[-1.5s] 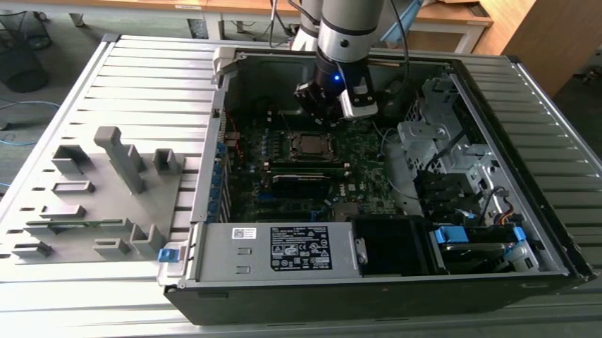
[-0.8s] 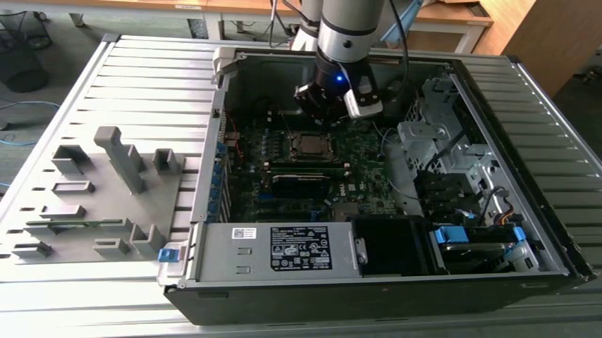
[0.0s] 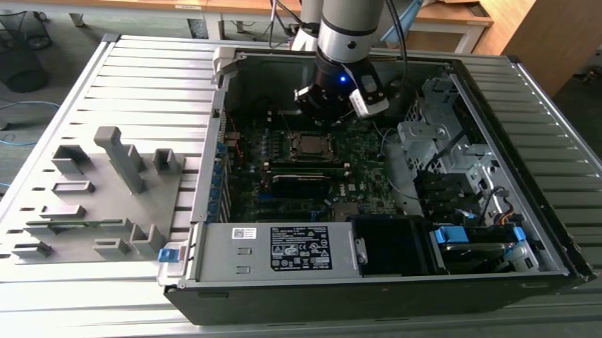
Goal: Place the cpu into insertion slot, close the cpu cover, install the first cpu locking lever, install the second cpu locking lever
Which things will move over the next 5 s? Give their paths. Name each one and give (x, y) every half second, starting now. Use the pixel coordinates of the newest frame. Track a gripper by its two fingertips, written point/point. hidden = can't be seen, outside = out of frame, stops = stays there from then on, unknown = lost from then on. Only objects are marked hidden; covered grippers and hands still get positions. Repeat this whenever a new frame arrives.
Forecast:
gripper: (324, 134)/(324, 134) (324, 134)/(323, 134) (321, 135)/(321, 135) (320, 136)/(320, 136) (319, 138)/(319, 138) (314, 138)/(314, 138) (308, 140)/(308, 140) (303, 141)/(303, 141) (300, 142)/(299, 142) stops

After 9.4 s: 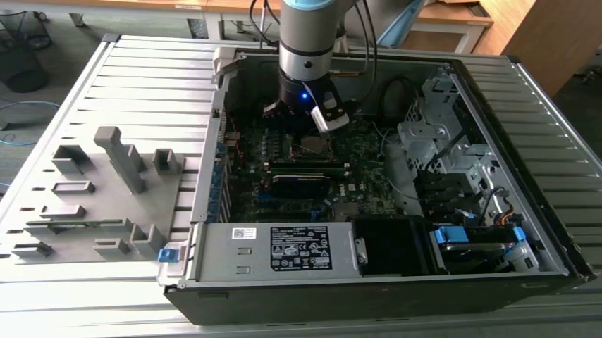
gripper: (298, 146)/(298, 146) (298, 145)/(298, 145) (299, 143)/(298, 143) (299, 140)/(298, 140) (299, 140)/(298, 140) (300, 140)/(299, 140) (303, 140)/(302, 140) (307, 140)/(307, 140) (312, 140)/(312, 140) stops

